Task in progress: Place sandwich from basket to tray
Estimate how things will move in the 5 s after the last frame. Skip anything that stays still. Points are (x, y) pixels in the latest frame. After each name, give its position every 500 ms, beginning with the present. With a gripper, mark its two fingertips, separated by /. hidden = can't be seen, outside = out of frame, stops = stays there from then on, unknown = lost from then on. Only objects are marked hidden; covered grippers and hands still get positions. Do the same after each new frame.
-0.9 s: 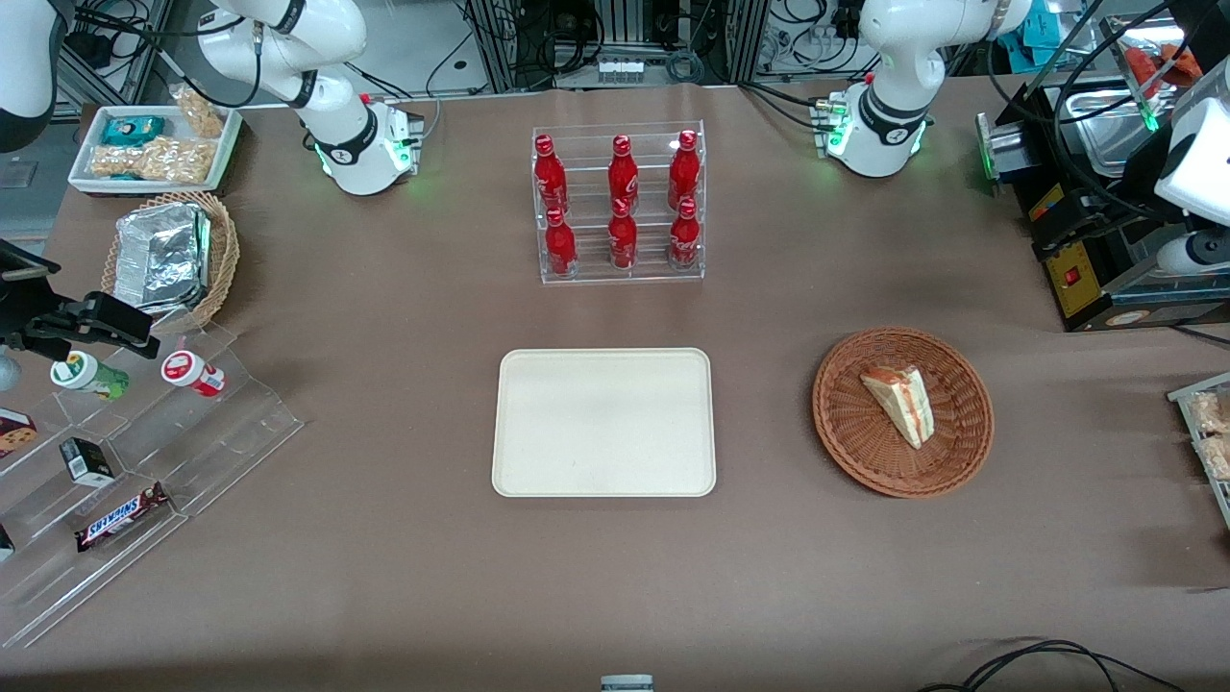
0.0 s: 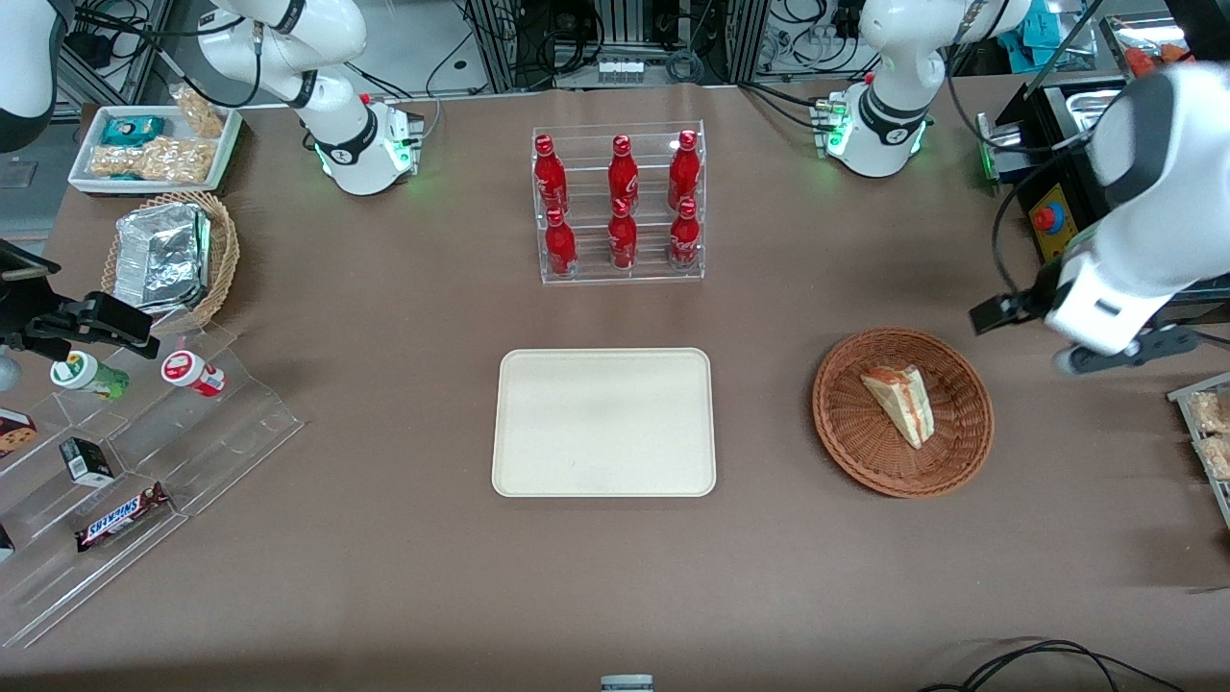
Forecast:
triangular sandwich: (901, 404) (901, 404) (901, 404) (901, 404) (901, 404) (869, 418) (776, 427) (641, 421) (608, 435) stops
gripper: (979, 327)/(1045, 312) (932, 376)/(980, 348) (904, 409)/(940, 374) (888, 401)/(923, 367) (884, 389)/(902, 372) (872, 400)/(881, 395) (765, 388)/(775, 386) (633, 382)/(642, 382) (601, 403)/(611, 402) (578, 406)/(622, 398) (570, 414)/(621, 401)

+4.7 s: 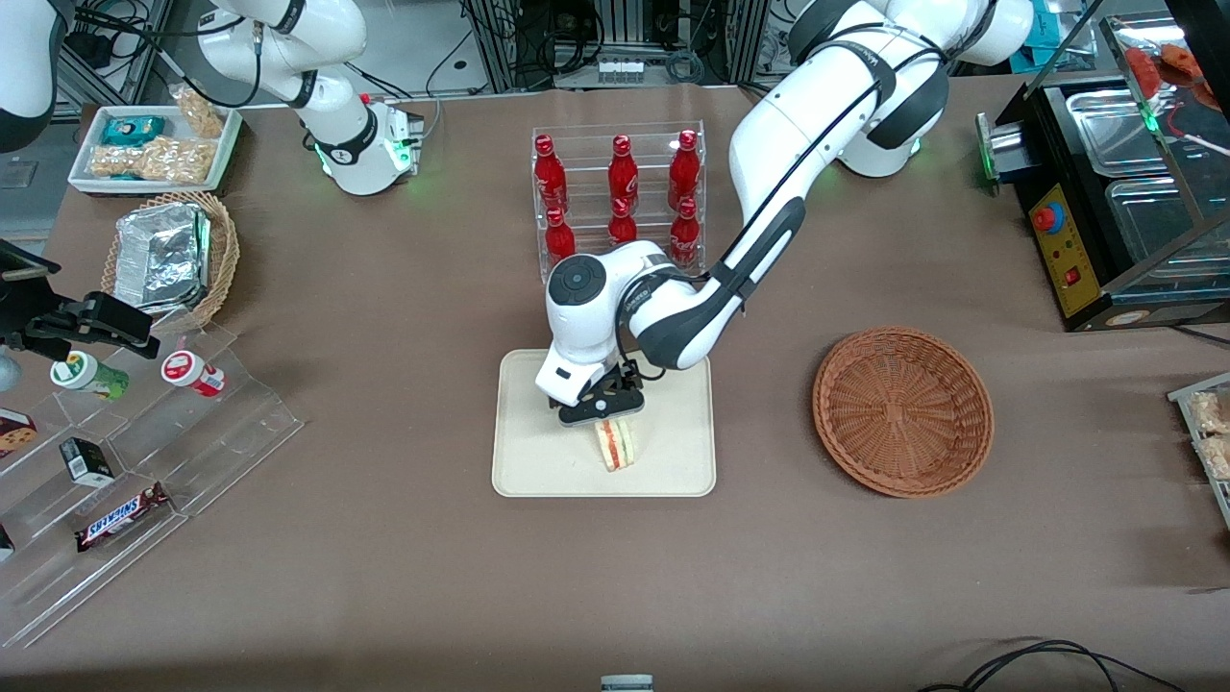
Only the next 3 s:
gripper: (572, 410)/(622, 399) (596, 417)/(649, 399) (742, 383)/(810, 360) (942, 357)/(1016, 334) (1036, 331)/(1111, 313) (1025, 261)/(1100, 242) (1008, 254)/(1085, 239)

